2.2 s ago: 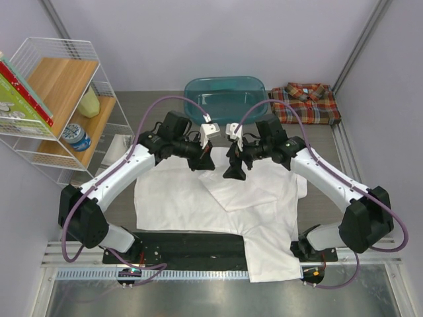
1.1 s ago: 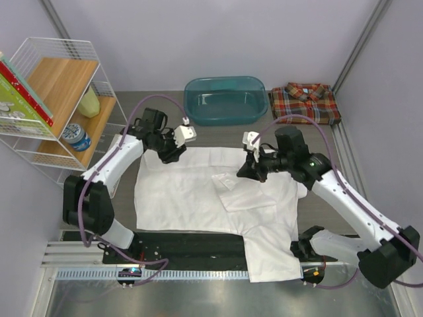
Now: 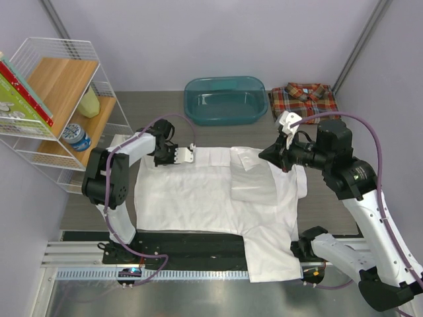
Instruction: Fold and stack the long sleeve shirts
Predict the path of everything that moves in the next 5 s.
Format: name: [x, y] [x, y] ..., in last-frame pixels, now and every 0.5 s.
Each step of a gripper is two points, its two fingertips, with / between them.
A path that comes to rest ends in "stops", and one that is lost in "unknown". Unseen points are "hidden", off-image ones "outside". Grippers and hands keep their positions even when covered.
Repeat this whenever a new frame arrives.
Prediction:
robot's left gripper: [166, 164]/[166, 165] [157, 164]/[156, 171] [150, 164]/[150, 165] [170, 124]/[175, 148] [220, 152]/[222, 182] [219, 180]/[219, 180] [187, 154]/[187, 154] [173, 157]/[173, 158] [165, 156]/[165, 156] [142, 158]/[153, 163] [149, 147]/[158, 154]
robot's right gripper: [260, 153]/[260, 153] [261, 154]/[261, 154] [262, 154]/[262, 154] [253, 156]/[253, 156] [240, 163]/[240, 163] [238, 165]/[244, 153] [255, 159]/[260, 158] [263, 168]/[268, 167] [264, 163]/[270, 161] [269, 161]/[275, 158] [274, 166]/[281, 163]

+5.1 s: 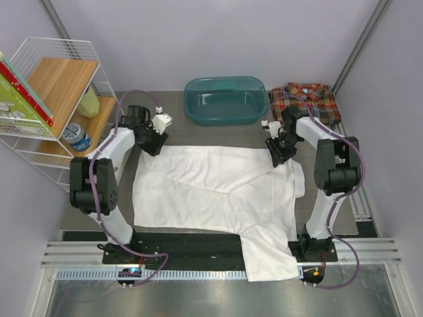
white long sleeve shirt: [223, 199] [229, 191] [229, 180] [230, 178] [230, 176] [231, 175] stops
teal paperback book: [24, 88] [24, 88] [24, 88] [24, 88] [24, 88] [24, 87] [25, 82] [38, 79] [58, 79] stops
robot's left gripper: [151, 146]/[159, 153] [154, 145]/[155, 146] [155, 134]/[162, 139] [162, 161]/[170, 172] [154, 162]/[163, 169] [154, 160]/[164, 171] [154, 182]/[163, 195] [153, 186]/[160, 199] [152, 192]/[154, 203] [150, 199]/[151, 203] [149, 205]/[149, 205]
robot's right gripper: [275, 166]/[281, 163] [277, 154]/[283, 151] [274, 145]/[287, 138] [282, 177]/[292, 167] [278, 171]/[289, 163] [280, 189]/[287, 175] [281, 222]/[284, 210] [283, 218]/[283, 218] [283, 215]/[283, 215] [284, 212]/[284, 212] [287, 213]/[287, 213]

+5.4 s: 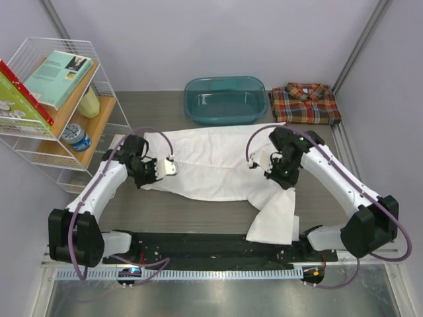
robot's left gripper: [152, 183]/[152, 183] [152, 159]/[152, 159] [153, 153]/[153, 153] [150, 156]/[150, 156] [148, 163]/[149, 164] [154, 146]/[160, 155] [158, 163]/[162, 169] [156, 171]/[159, 175] [155, 176]/[159, 183] [166, 159]/[173, 174] [164, 158]/[172, 174]
robot's right gripper: [285, 188]/[285, 188] [280, 145]/[280, 145] [276, 138]/[276, 138] [273, 140]/[273, 140] [270, 143]/[270, 142] [280, 140]/[287, 135] [286, 161]/[289, 160] [290, 169]/[292, 169] [295, 173]/[299, 172] [293, 215]/[297, 206] [292, 219]/[294, 212]

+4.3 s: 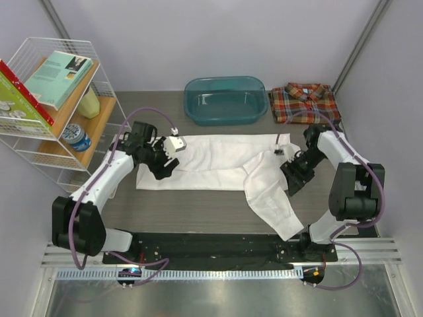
white long sleeve shirt: [230, 171] [230, 171] [228, 169] [221, 163] [221, 163] [221, 162] [221, 161] [221, 156] [222, 155] [221, 159] [219, 164]
robot's left gripper: [164, 161]/[171, 175] [165, 161]/[172, 176] [164, 157]/[172, 172] [183, 157]/[188, 174] [214, 172]/[216, 198] [224, 172]/[225, 181] [213, 117]/[213, 117] [206, 100]/[206, 101] [215, 80]/[215, 81] [206, 113]/[206, 113] [178, 157]/[178, 157]
robot's right gripper: [290, 195]/[296, 190] [291, 223]/[295, 211] [289, 216]/[289, 216] [247, 178]/[247, 178] [234, 170]/[234, 170] [231, 167]/[231, 167] [258, 135]/[262, 139] [281, 175]/[288, 174] [293, 187]/[293, 187] stops

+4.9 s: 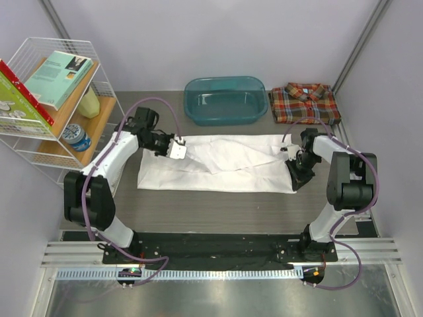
robot's left gripper: [181, 151]/[181, 151] [172, 156]/[172, 156] [164, 155]/[163, 158] [168, 154]/[166, 161] [176, 166]/[175, 172] [177, 171]/[176, 174] [174, 161]/[174, 162] [165, 163]/[165, 164] [164, 160]/[164, 170] [158, 137]/[167, 157] [159, 152]/[170, 167]
robot's right gripper: [295, 190]/[295, 190] [295, 190]/[295, 190] [294, 190]/[294, 190] [291, 183]/[294, 182] [284, 165]/[289, 163] [283, 166]/[289, 164] [284, 169]/[293, 166] [286, 172]/[294, 169] [280, 170]/[286, 168] [277, 174]/[278, 173] [281, 168]/[286, 166]

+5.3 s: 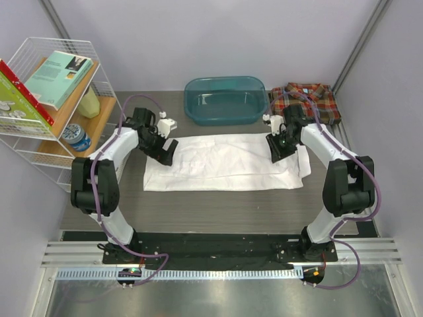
white long sleeve shirt: [226, 163] [226, 163] [240, 164] [240, 164] [240, 165] [241, 165] [234, 168] [226, 171] [230, 171] [235, 172] [238, 172]
robot's left gripper: [156, 154]/[172, 164] [149, 161]/[169, 166] [150, 162]/[169, 160] [159, 163]/[172, 158] [170, 163]/[177, 156] [178, 161]/[184, 156] [177, 163]/[178, 163] [157, 164]/[157, 164] [178, 154]/[178, 155] [202, 161]/[202, 161] [210, 164]/[213, 165]
robot's right gripper: [273, 162]/[277, 160] [269, 166]/[273, 165] [285, 168]/[289, 167] [286, 170]/[290, 168] [286, 171]/[290, 170] [286, 171]/[290, 170] [284, 174]/[289, 172] [278, 171]/[285, 169] [275, 179]/[281, 178] stops

